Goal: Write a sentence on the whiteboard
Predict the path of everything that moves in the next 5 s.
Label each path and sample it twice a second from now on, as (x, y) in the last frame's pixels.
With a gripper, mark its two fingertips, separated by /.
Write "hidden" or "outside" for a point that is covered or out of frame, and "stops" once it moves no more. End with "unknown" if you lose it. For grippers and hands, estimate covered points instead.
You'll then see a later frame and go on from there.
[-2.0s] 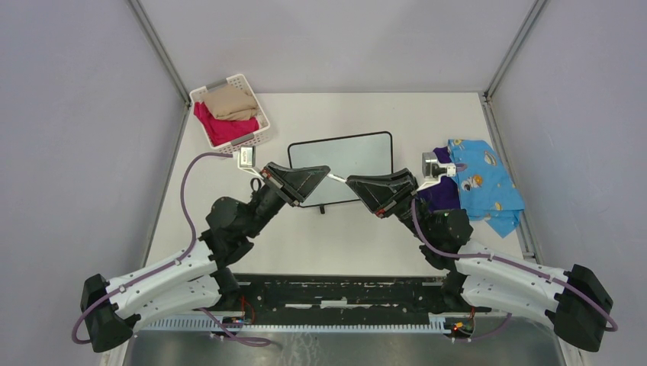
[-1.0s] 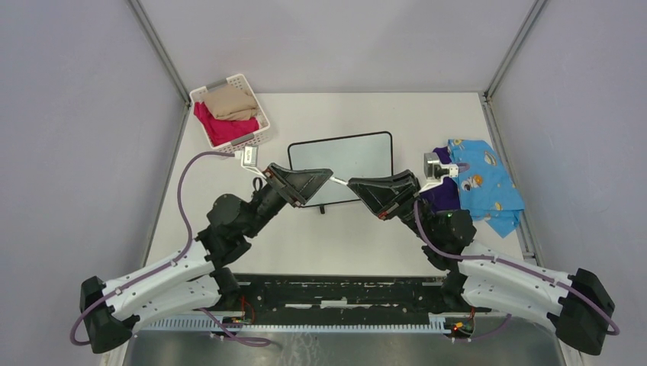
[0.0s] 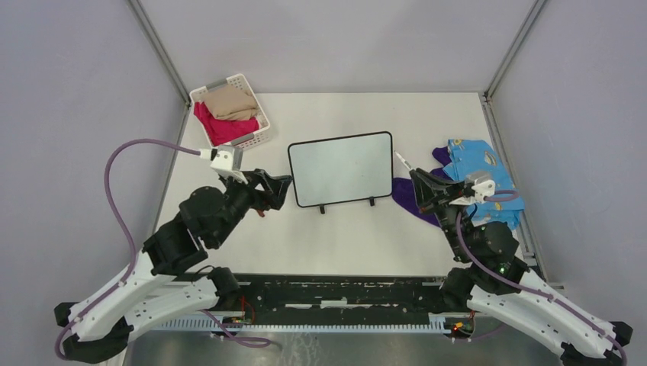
white marker: (409, 168) (403, 182) (401, 188) (400, 189) (399, 189) (399, 190) (399, 190) (400, 190) (400, 190) (395, 191) (390, 192)
robot's left gripper: (266, 171)/(291, 176) (273, 195)/(302, 203) (290, 206)/(318, 210) (303, 213)/(326, 214) (312, 212)/(329, 213) (320, 211)/(325, 211) (321, 212)/(325, 213) (321, 218)/(325, 218) (305, 217)/(328, 218) (273, 185)/(303, 182) (252, 179)/(284, 174)
robot's right gripper: (412, 169)/(415, 168) (403, 184)/(406, 183) (401, 188)/(404, 187) (397, 190)/(400, 189) (399, 190)/(401, 189) (399, 191)/(402, 190) (400, 191)/(402, 190) (401, 191)/(403, 190) (400, 191)/(403, 190) (395, 191)/(398, 190) (390, 192)/(392, 191)

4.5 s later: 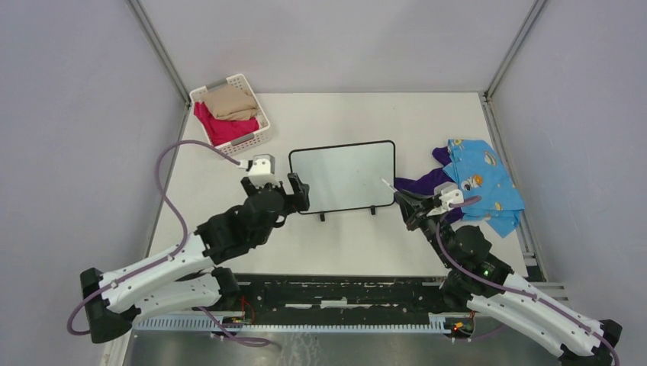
white marker: (395, 191) (390, 192) (388, 191) (384, 190) (383, 189) (382, 189) (380, 190) (379, 190) (381, 190) (395, 187) (405, 185)
robot's left gripper: (277, 187)/(306, 185) (253, 179)/(285, 175) (232, 167)/(259, 155) (242, 153)/(268, 145) (268, 156)/(288, 153) (268, 154)/(287, 148) (285, 158)/(300, 155) (270, 150)/(289, 148) (299, 159)/(306, 168) (321, 216)/(335, 223) (339, 235)/(349, 241)
robot's right gripper: (396, 192)/(398, 191) (390, 192)/(393, 191) (389, 192)/(391, 191) (386, 192)/(388, 191) (383, 192)/(386, 191) (383, 191)/(385, 190) (379, 192)/(382, 190) (380, 192)/(382, 190) (382, 192)/(384, 190) (399, 187)/(401, 186) (408, 188)/(410, 186)

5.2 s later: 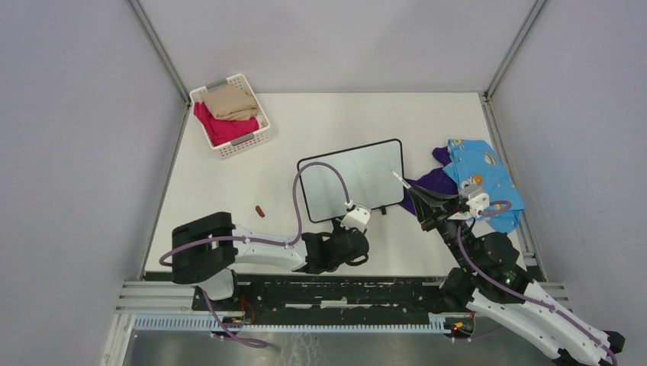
white marker: (407, 185) (407, 186) (407, 187) (407, 187) (404, 186) (399, 186) (393, 187) (389, 187) (385, 186) stops
robot's left gripper: (347, 234)/(355, 239) (342, 228)/(347, 231) (334, 222)/(340, 224) (323, 222)/(335, 226) (290, 179)/(313, 182) (237, 148)/(258, 139) (243, 129)/(262, 121) (260, 163)/(276, 158) (277, 160)/(285, 160) (289, 164)/(291, 164) (296, 168)/(298, 169)
robot's right gripper: (410, 187)/(413, 186) (411, 188)/(413, 187) (411, 188)/(413, 187) (409, 188)/(412, 187) (406, 188)/(408, 187) (399, 188)/(401, 186) (396, 189)/(398, 187) (391, 189)/(393, 187) (387, 188)/(390, 187) (384, 188)/(386, 186) (381, 189)/(383, 187)

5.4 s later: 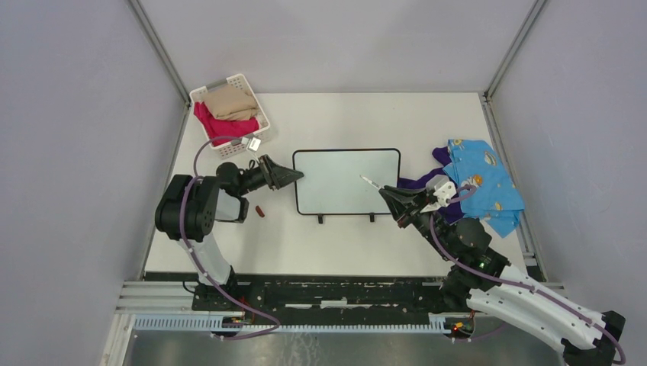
white marker: (378, 187) (373, 188) (367, 191) (360, 194) (357, 193) (352, 196) (339, 195) (332, 198) (326, 197) (322, 193) (322, 190)
robot's right gripper: (380, 189)/(382, 187) (375, 190)/(377, 188) (368, 192)/(370, 190) (360, 194)/(362, 193) (354, 192)/(356, 190) (352, 193)/(354, 192) (337, 192)/(339, 190) (331, 188)/(333, 186) (327, 189)/(330, 187) (320, 181)/(322, 180) (317, 179)/(320, 178)

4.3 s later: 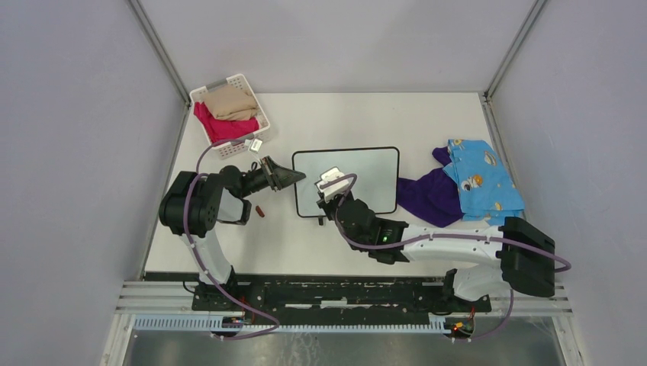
white marker: (322, 194) (322, 191) (322, 189) (326, 183) (330, 182) (332, 184) (334, 186) (331, 191) (328, 195) (324, 193) (320, 190)
robot's left gripper: (304, 174)/(305, 175) (304, 174)/(305, 175) (303, 172)/(305, 173) (284, 161)/(291, 164) (245, 152)/(262, 141) (257, 158)/(275, 151) (282, 167)/(299, 167) (298, 177)/(306, 180) stops

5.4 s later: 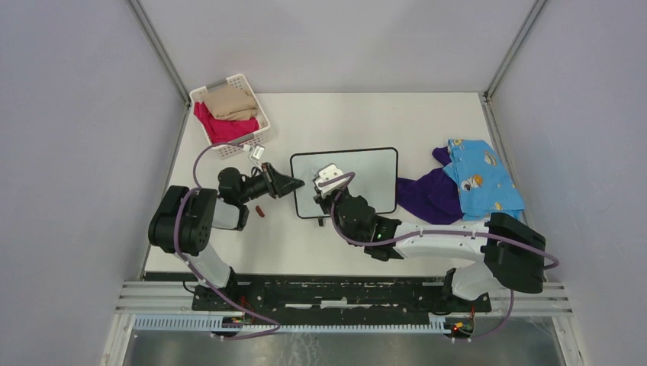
white marker: (319, 188) (320, 186) (323, 189) (328, 188) (330, 184) (330, 185) (327, 190) (327, 196) (331, 183) (334, 185) (336, 188)
robot's right gripper: (319, 177)/(321, 176) (321, 176)/(323, 174) (323, 181)/(326, 180) (328, 181)/(330, 179) (328, 178)/(331, 177) (329, 179)/(331, 178) (325, 184)/(328, 183) (324, 189)/(326, 188) (331, 179)/(333, 178) stops

